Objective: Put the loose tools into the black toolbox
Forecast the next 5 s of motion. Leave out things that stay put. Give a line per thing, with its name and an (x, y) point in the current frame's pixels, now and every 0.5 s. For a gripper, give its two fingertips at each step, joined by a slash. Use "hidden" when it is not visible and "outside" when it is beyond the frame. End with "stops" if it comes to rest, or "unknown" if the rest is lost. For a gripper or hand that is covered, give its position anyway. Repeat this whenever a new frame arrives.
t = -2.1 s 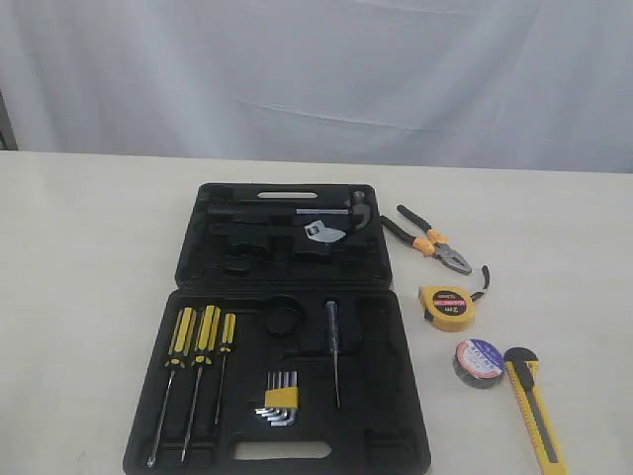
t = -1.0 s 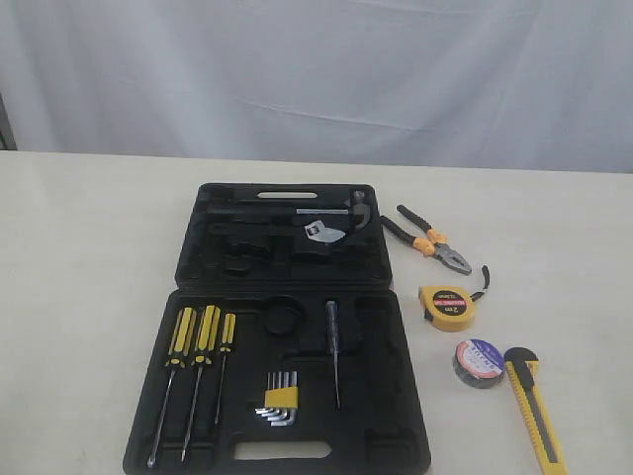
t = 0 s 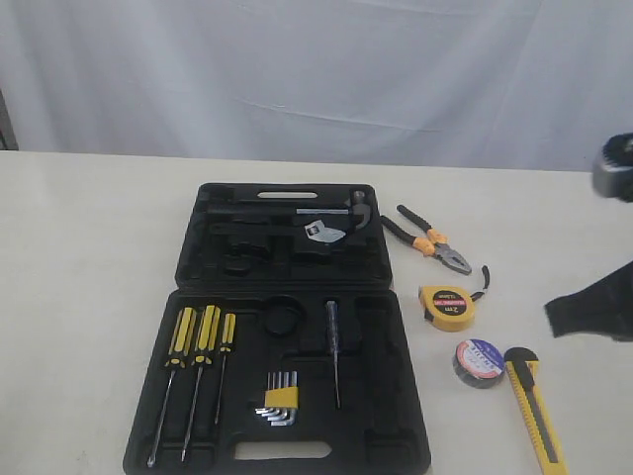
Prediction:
yellow utility knife: (535, 411) (535, 411) (535, 411) (535, 411) (535, 411) (536, 412) (526, 415) (449, 394) (380, 372) stops
robot's right gripper: (623, 319)/(623, 319) (553, 375)/(553, 375) (565, 372)/(569, 372) (536, 372)/(597, 366) (511, 388)/(567, 385) (502, 405)/(555, 401) (533, 408)/(565, 405) (413, 352)/(447, 353) (366, 336)/(396, 336) (359, 342)/(388, 342) (354, 342)/(402, 339)

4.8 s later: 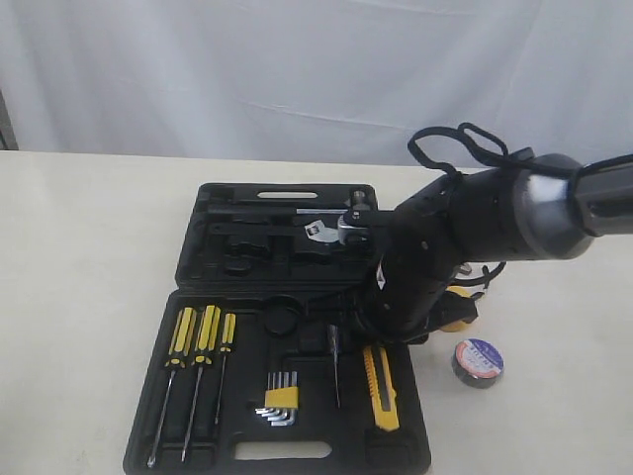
robot's right gripper: (360, 339)/(389, 339) (353, 341)/(403, 339) (386, 315)/(386, 315) (378, 356)/(378, 356) (376, 340)/(376, 340) (366, 362)/(366, 362) (359, 350)/(359, 350) (416, 314)/(416, 314) (534, 350)/(534, 350) (454, 351)/(516, 342) (464, 351)/(524, 344)

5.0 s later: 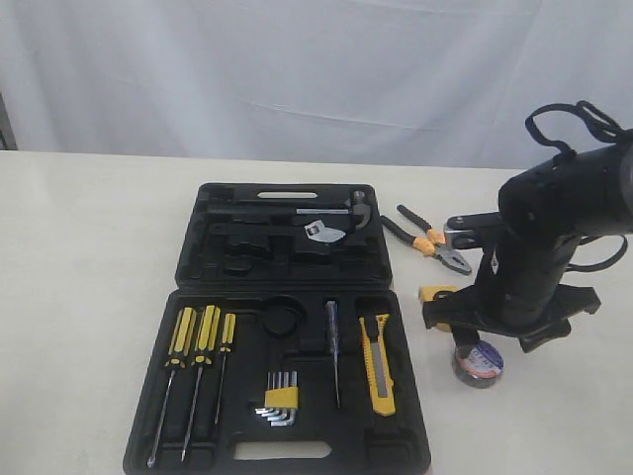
roll of electrical tape: (479, 363) (479, 363) (479, 363) (426, 348) (360, 329) (294, 310) (283, 308) (281, 312) (279, 316) stops
robot's right gripper: (464, 351)/(524, 344) (455, 353)/(514, 348) (450, 360)/(507, 354) (461, 371)/(512, 365) (351, 281)/(403, 270) (256, 306)/(304, 290) (256, 309)/(301, 293) (250, 317)/(304, 299) (283, 301)/(285, 300) (282, 315)/(282, 315) (275, 316)/(275, 316)

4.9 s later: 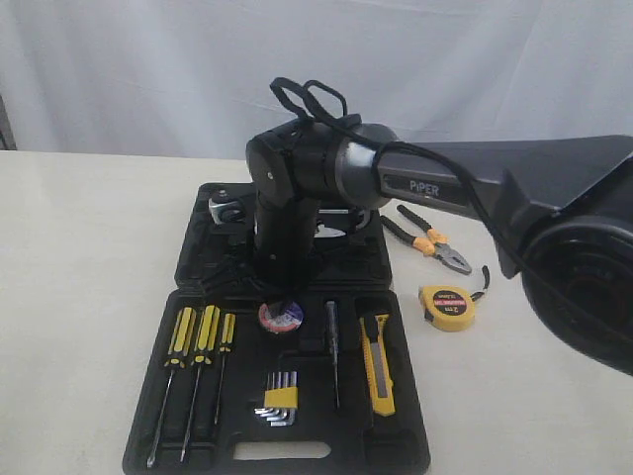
yellow tape measure: (447, 307) (447, 307) (447, 307) (447, 307) (447, 307) (447, 307) (447, 307) (447, 307) (447, 307) (448, 267) (401, 251)
robot's right gripper: (276, 308)/(276, 308) (276, 294)/(276, 294) (381, 223)/(381, 223) (518, 310)/(518, 310) (488, 284)/(489, 284) (473, 275)/(474, 274) (430, 283)/(500, 279) (413, 301)/(477, 298) (410, 308)/(472, 308) (424, 284)/(475, 284) (350, 199)/(401, 202)

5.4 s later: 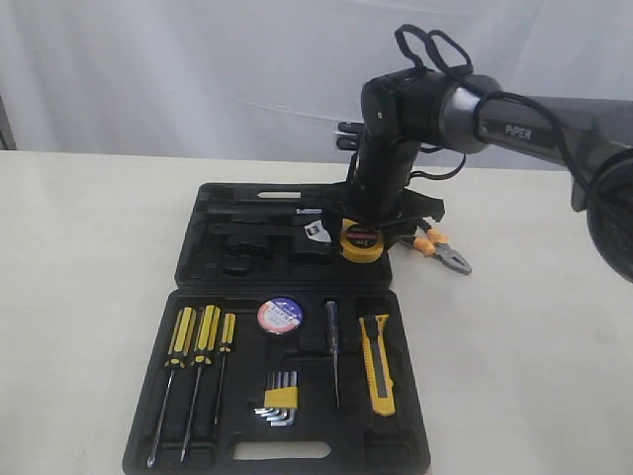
yellow tape measure: (361, 240) (360, 245) (359, 248) (358, 252) (356, 257) stops
robot's right gripper: (336, 240)/(384, 244) (335, 248)/(382, 252) (334, 249)/(382, 252) (332, 253)/(384, 256) (347, 230)/(366, 231) (352, 250)/(352, 250) (353, 238)/(353, 238) (356, 249)/(356, 249) (367, 203)/(367, 203) (448, 149)/(448, 149) (477, 129)/(477, 129)

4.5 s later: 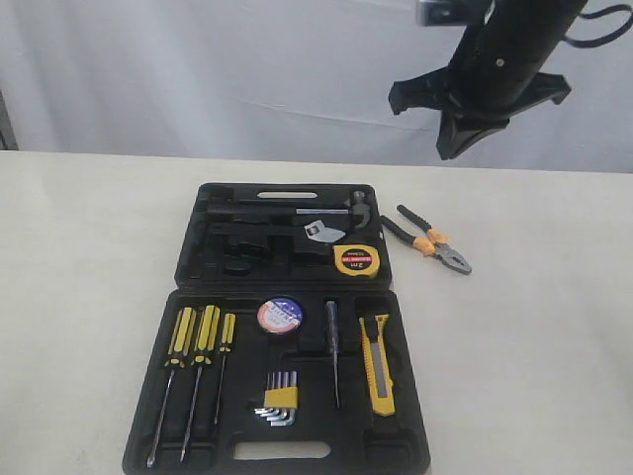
orange and black pliers: (427, 240) (427, 240) (427, 240) (427, 240) (427, 240) (427, 240) (427, 240) (427, 240) (427, 240) (427, 240) (428, 227)
robot's right gripper: (443, 153)/(443, 153) (476, 133)/(476, 133) (476, 125)/(476, 125) (486, 146)/(486, 146) (500, 157)/(500, 157) (460, 184)/(460, 184) (451, 229)/(451, 229) (438, 251)/(466, 228) (437, 270)/(463, 248) (437, 268)/(459, 252) (443, 255)/(458, 245)

